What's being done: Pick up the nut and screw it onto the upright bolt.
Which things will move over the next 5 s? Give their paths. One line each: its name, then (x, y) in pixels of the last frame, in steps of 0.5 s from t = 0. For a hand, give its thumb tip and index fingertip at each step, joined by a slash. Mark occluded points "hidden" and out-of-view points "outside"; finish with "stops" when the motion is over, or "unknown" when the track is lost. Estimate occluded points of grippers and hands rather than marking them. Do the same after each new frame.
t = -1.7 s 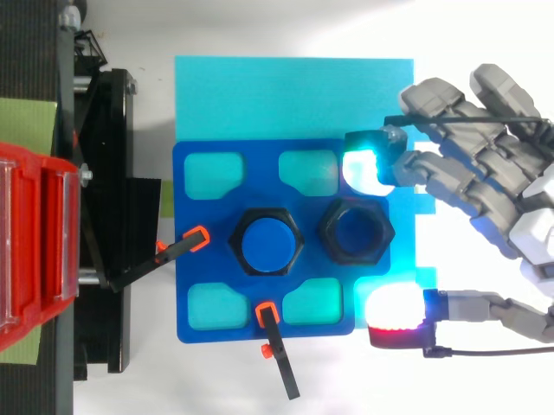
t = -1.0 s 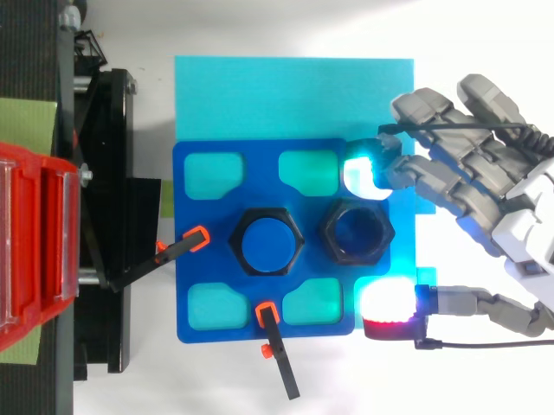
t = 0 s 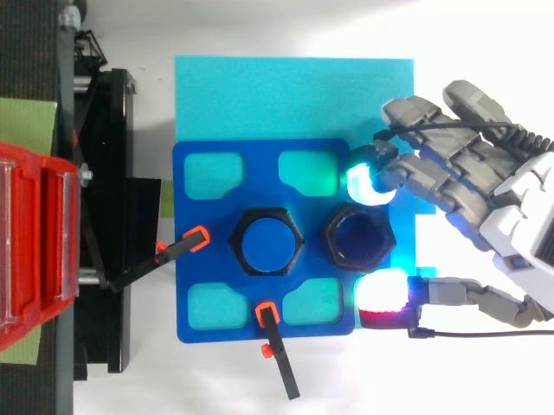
black hexagonal nut: (358, 237) (376, 226) (395, 216) (427, 196) (403, 194) (312, 223) (271, 239) stops
five-fingered robot hand: (373, 286)/(366, 190) (391, 275)/(384, 178) (409, 263)/(402, 167) (445, 249)/(434, 141) (432, 262)/(410, 127) (347, 289)/(312, 157) (307, 295)/(270, 180) (313, 292)/(278, 186) (313, 291)/(277, 185) stops

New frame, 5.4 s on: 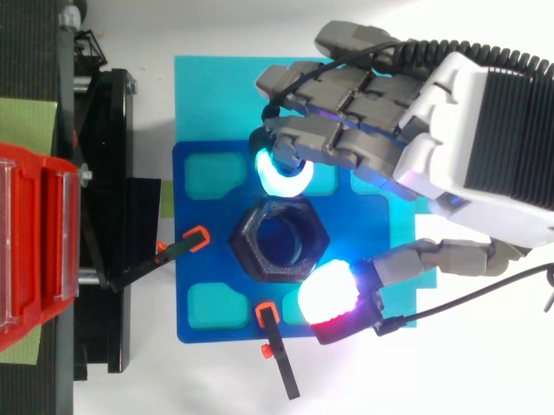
black hexagonal nut: (280, 239) (279, 236) (276, 241) (276, 244) (276, 246) (275, 246) (275, 245) (274, 245) (273, 243) (271, 242) (269, 246)
five-fingered robot hand: (318, 288)/(280, 182) (317, 285)/(280, 180) (312, 290)/(274, 185) (312, 293)/(273, 189) (313, 294)/(274, 192) (313, 294)/(273, 192) (312, 293)/(272, 191) (311, 292)/(270, 190) (306, 291)/(271, 187) (301, 291)/(271, 186) (301, 295)/(267, 192)

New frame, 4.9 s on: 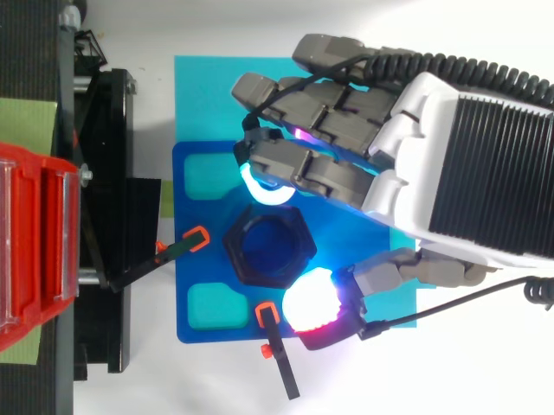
five-fingered robot hand: (301, 296)/(267, 192) (303, 294)/(267, 190) (304, 291)/(268, 188) (304, 291)/(260, 184) (303, 290)/(242, 170) (297, 298)/(226, 164) (279, 329)/(199, 188) (252, 357)/(197, 235) (255, 378)/(202, 261) (260, 364)/(202, 251) (269, 329)/(214, 224)

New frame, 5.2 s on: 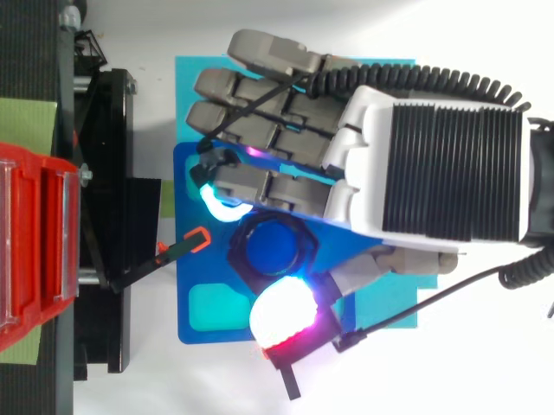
five-fingered robot hand: (273, 310)/(222, 208) (277, 279)/(226, 179) (281, 249)/(230, 149) (285, 272)/(225, 171) (289, 309)/(217, 206) (293, 346)/(209, 241) (304, 311)/(235, 212) (314, 277)/(267, 184) (316, 273)/(274, 182) (306, 306)/(245, 212) (296, 338)/(216, 241)

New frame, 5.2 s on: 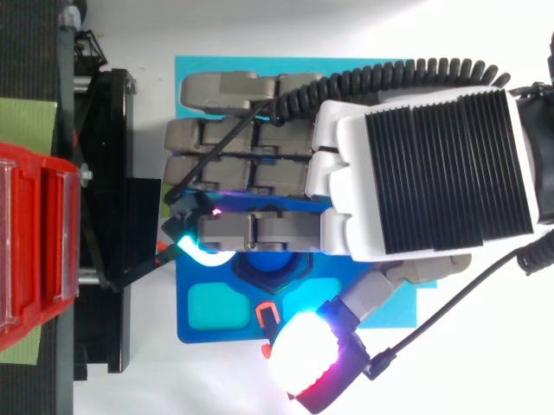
five-fingered robot hand: (293, 351)/(204, 253) (305, 320)/(221, 227) (316, 287)/(255, 197) (322, 265)/(277, 179) (325, 252)/(281, 170) (304, 290)/(212, 209) (296, 307)/(185, 222) (295, 313)/(195, 231) (297, 308)/(214, 229) (301, 287)/(233, 211) (312, 261)/(258, 188)

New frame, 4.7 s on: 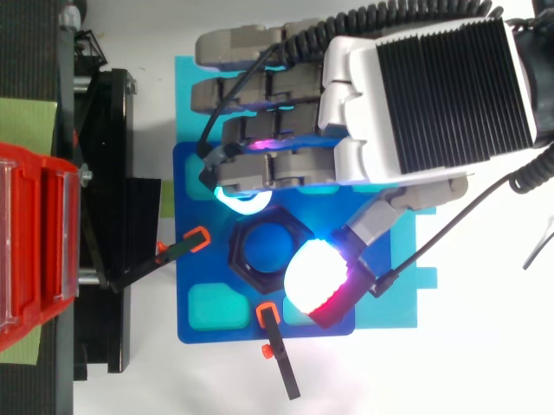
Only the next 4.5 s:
five-fingered robot hand: (304, 276)/(242, 201) (317, 251)/(269, 180) (331, 212)/(287, 136) (318, 239)/(218, 143) (296, 304)/(168, 207) (291, 346)/(171, 251) (299, 351)/(195, 261) (304, 334)/(207, 248) (315, 301)/(228, 217) (321, 282)/(248, 198)

